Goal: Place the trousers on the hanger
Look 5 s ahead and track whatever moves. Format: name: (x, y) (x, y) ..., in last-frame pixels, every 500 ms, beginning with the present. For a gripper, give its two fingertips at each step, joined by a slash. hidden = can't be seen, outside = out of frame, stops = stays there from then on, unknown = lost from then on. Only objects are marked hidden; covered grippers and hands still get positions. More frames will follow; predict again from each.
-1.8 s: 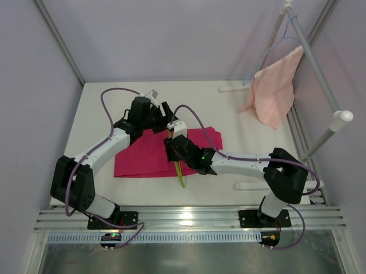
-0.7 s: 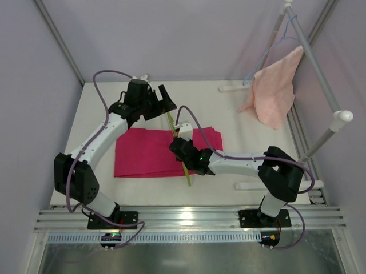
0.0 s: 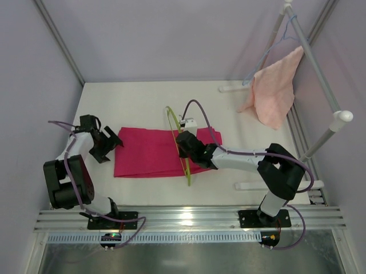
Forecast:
magenta trousers: (167, 152) (169, 152) (174, 153) stops
green hanger: (180, 144) (190, 139) (195, 135) (192, 133) (186, 139) (186, 144) stops
robot's left gripper: (110, 159)/(123, 146) (122, 161)/(133, 149) (130, 163)/(141, 153) (125, 163)/(138, 152) (124, 166)/(138, 154) (125, 163)/(138, 151) (124, 170)/(136, 160) (119, 169)/(128, 160) (124, 174)/(126, 171) (126, 162)/(127, 162) (128, 172)/(132, 167)
robot's right gripper: (180, 148)/(182, 147) (198, 143)/(199, 143) (205, 139)/(206, 139) (199, 135)/(200, 135) (196, 142)/(197, 142) (190, 145)/(192, 145) (189, 144)/(190, 144) (190, 143)/(192, 143) stops

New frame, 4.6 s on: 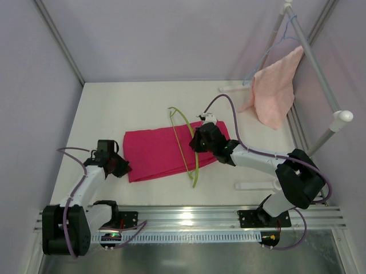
magenta trousers: (173, 151) (173, 151) (173, 151) (179, 149) (189, 147) (198, 146) (195, 146) stops
robot's left gripper: (130, 168)/(130, 168) (122, 172)/(131, 161) (126, 168)/(132, 161) (130, 154)/(130, 153) (161, 138)/(161, 138) (187, 137)/(187, 137) (195, 124)/(203, 120) (156, 134)/(169, 129) (171, 136)/(182, 131) (179, 135)/(188, 130) (183, 137)/(192, 134)
robot's right gripper: (191, 143)/(192, 143) (193, 142)/(194, 142) (193, 145)/(195, 145) (194, 146)/(195, 146) (197, 148)/(198, 149) (199, 150)/(200, 150) (201, 150)/(202, 150) (200, 146)/(201, 147) (195, 145)/(197, 145) (191, 146)/(194, 145) (187, 149)/(190, 148)

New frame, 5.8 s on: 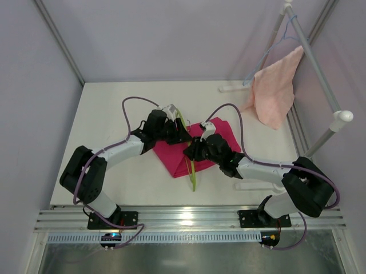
magenta trousers: (193, 147) (193, 146) (193, 146) (192, 146) (192, 146) (193, 145) (200, 144) (203, 144) (190, 143) (183, 142) (178, 147)
green hanger: (188, 148) (187, 147) (187, 147) (186, 147) (185, 147) (183, 147) (180, 147) (175, 147) (162, 144) (161, 143) (161, 140)
robot's left gripper: (186, 140)/(192, 139) (190, 140)/(191, 139) (189, 140)/(190, 139) (188, 139)/(189, 139) (187, 139)/(188, 139) (184, 139)/(185, 138) (180, 139)/(181, 139) (177, 139)/(178, 138) (162, 134)/(163, 134) (164, 135)/(165, 135) (165, 130)/(165, 129)
robot's right gripper: (184, 151)/(187, 150) (185, 154)/(188, 153) (197, 145)/(204, 144) (188, 149)/(195, 148) (183, 146)/(190, 145) (193, 150)/(193, 150) (209, 155)/(209, 155) (218, 164)/(218, 165) (197, 138)/(209, 138) (206, 138)/(214, 139) (204, 157)/(207, 158)

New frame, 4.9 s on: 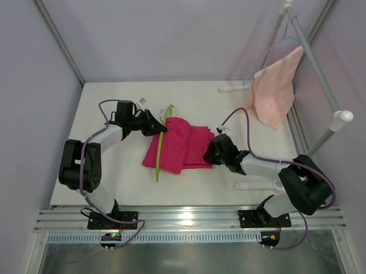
magenta trousers: (178, 147) (178, 147) (178, 147) (179, 147) (186, 145) (189, 146) (190, 146) (190, 147) (192, 150) stops
green hanger: (162, 140) (157, 140) (157, 141) (158, 142) (158, 143) (160, 144) (163, 145) (166, 146) (165, 148) (165, 145) (165, 142)
robot's left gripper: (166, 130)/(166, 129) (156, 131)/(156, 130) (156, 132)/(157, 132) (156, 134)/(157, 133) (155, 135)/(155, 134) (164, 135)/(165, 134) (169, 137)/(170, 136) (169, 137)/(169, 137) (165, 139)/(165, 138) (165, 139)/(166, 139) (166, 136)/(167, 136)
robot's right gripper: (204, 157)/(208, 158) (202, 158)/(212, 160) (177, 146)/(190, 147) (178, 148)/(183, 148) (195, 132)/(195, 132) (209, 144)/(209, 144) (207, 144)/(209, 145) (211, 154)/(211, 154) (213, 167)/(218, 168) (205, 139)/(213, 140) (191, 138)/(198, 136)

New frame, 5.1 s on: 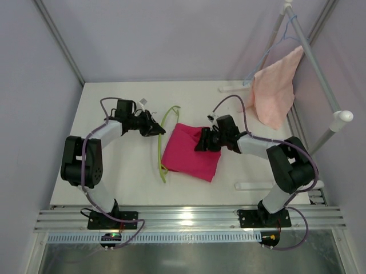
magenta trousers: (192, 151) (185, 152) (186, 153) (188, 155) (189, 155) (189, 155) (190, 154) (191, 153) (189, 148) (186, 141) (197, 137)
green hanger: (165, 141) (162, 137) (161, 139) (162, 142) (162, 142) (163, 143) (163, 144) (162, 147) (164, 141) (173, 128) (191, 123)
robot's left gripper: (164, 132)/(164, 132) (161, 129)/(162, 129) (161, 130)/(162, 129) (161, 134)/(162, 133) (161, 135)/(162, 134) (162, 135)/(163, 135) (162, 138)/(163, 137) (159, 140)/(159, 140) (163, 134)/(163, 134) (178, 116)/(178, 115) (198, 112)/(199, 111)
robot's right gripper: (195, 149)/(202, 149) (187, 136)/(196, 136) (190, 131)/(195, 129) (201, 141)/(201, 141) (203, 129)/(218, 131) (208, 157)/(223, 163) (207, 157)/(208, 157) (211, 152)/(212, 152) (206, 147)/(215, 150) (191, 147)/(204, 145) (181, 133)/(188, 133)

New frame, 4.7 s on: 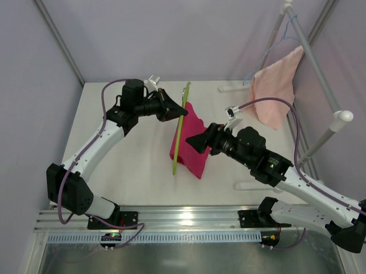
magenta trousers: (190, 140) (202, 136) (218, 138) (224, 141) (242, 147) (254, 126) (262, 128) (257, 123) (264, 126) (267, 128) (267, 129)
green hanger: (181, 126) (197, 122) (213, 122) (225, 127) (238, 127) (256, 105) (265, 97) (264, 92) (274, 91) (278, 94) (280, 95)
robot's left gripper: (187, 112)/(187, 112) (204, 111)/(204, 110) (219, 110)/(220, 110) (224, 110)/(226, 105) (208, 110)/(214, 99) (163, 115)/(174, 106) (159, 124)/(172, 116) stops
robot's right gripper: (187, 139)/(199, 138) (182, 133)/(184, 133) (198, 134)/(199, 134) (211, 137)/(211, 137) (219, 139)/(219, 139) (231, 116)/(231, 116) (243, 100)/(243, 100) (243, 89)/(243, 89) (259, 87)/(259, 87) (270, 85)/(270, 85) (271, 92)/(271, 93)

